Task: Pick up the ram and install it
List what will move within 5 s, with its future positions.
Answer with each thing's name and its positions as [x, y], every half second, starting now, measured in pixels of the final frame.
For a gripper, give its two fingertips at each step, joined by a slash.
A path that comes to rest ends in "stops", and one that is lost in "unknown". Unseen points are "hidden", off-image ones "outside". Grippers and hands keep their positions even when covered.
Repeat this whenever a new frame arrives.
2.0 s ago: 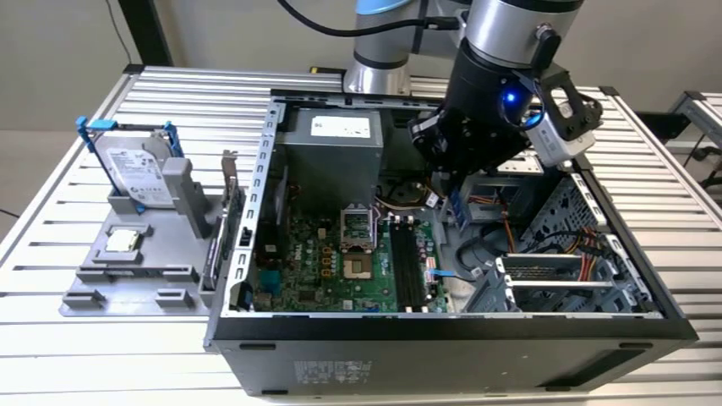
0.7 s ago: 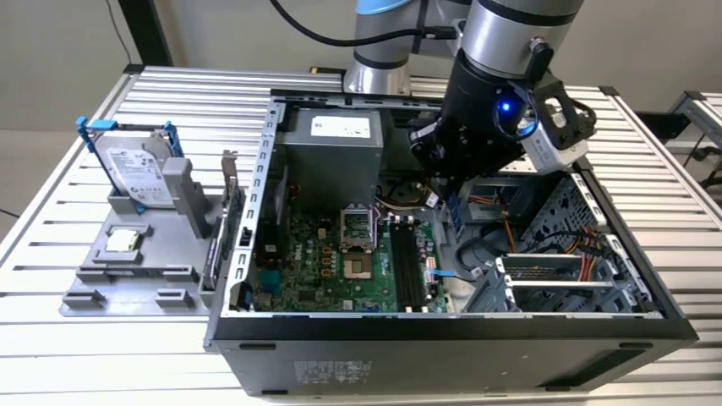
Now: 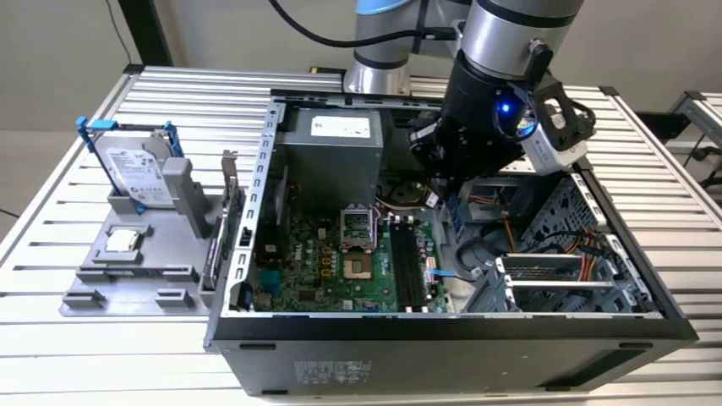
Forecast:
RAM stick: [453, 211] [452, 214] [451, 217] [450, 219] [448, 223] [447, 226] [445, 230] [444, 232] [442, 235] stops
gripper: [447, 194]/[447, 194] [446, 197]/[446, 197] [445, 200]/[445, 200] [444, 203]/[444, 203] [443, 206]/[443, 206] [442, 209]/[442, 209] [441, 212]/[441, 212] [439, 216]/[439, 216] [438, 219]/[438, 219] stops

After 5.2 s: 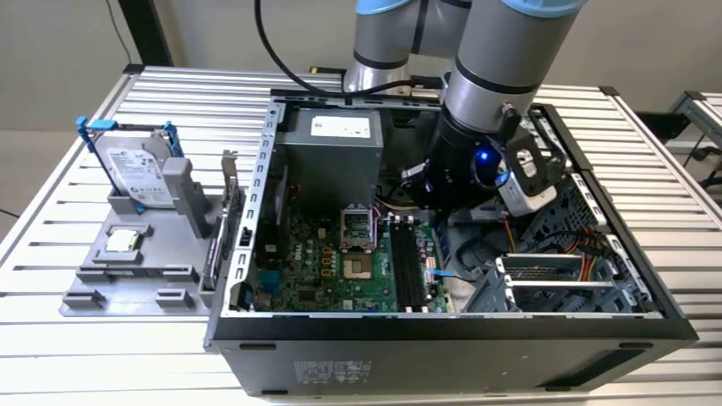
RAM stick: [440, 238] [439, 240] [438, 242] [436, 245] [434, 247] [431, 249] [431, 251] [431, 252] stops
gripper: [437, 222]/[437, 222] [436, 225]/[436, 225] [435, 228]/[435, 228] [434, 231]/[434, 231] [432, 235]/[432, 235] [429, 239]/[429, 239] [429, 240]/[429, 240] [428, 242]/[428, 242] [428, 244]/[428, 244] stops

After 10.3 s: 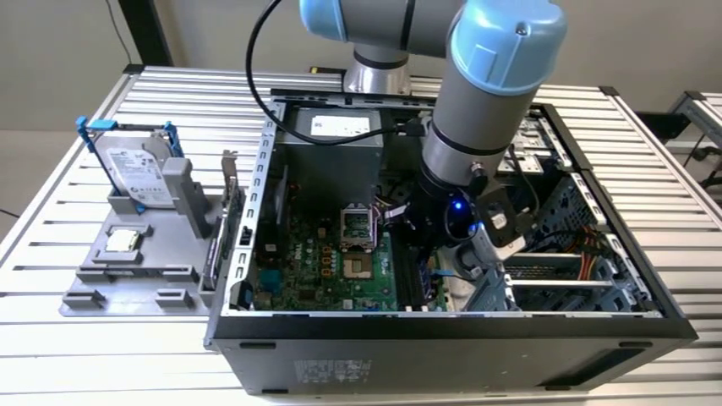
gripper: [421, 257]/[421, 257] [421, 257]/[421, 257] [420, 257]/[420, 257] [420, 257]/[420, 257] [419, 257]/[419, 257] [419, 258]/[419, 258] [419, 258]/[419, 258] [451, 254]/[390, 253] [451, 254]/[391, 252] stops

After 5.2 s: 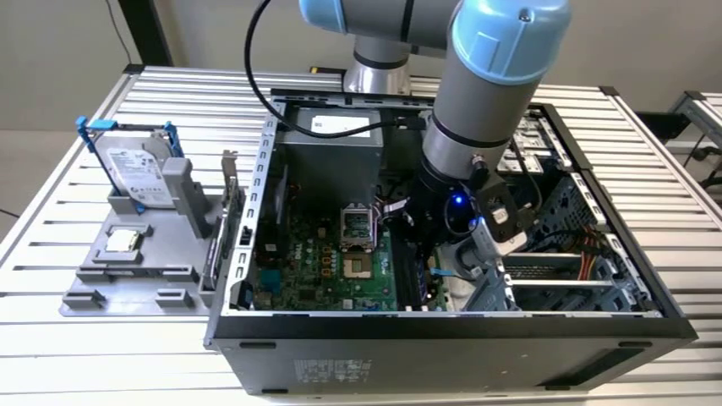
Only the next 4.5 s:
gripper: [454, 249]/[392, 247] [454, 249]/[392, 247] [455, 245]/[393, 244] [458, 242]/[394, 240] [424, 246]/[424, 246] stops

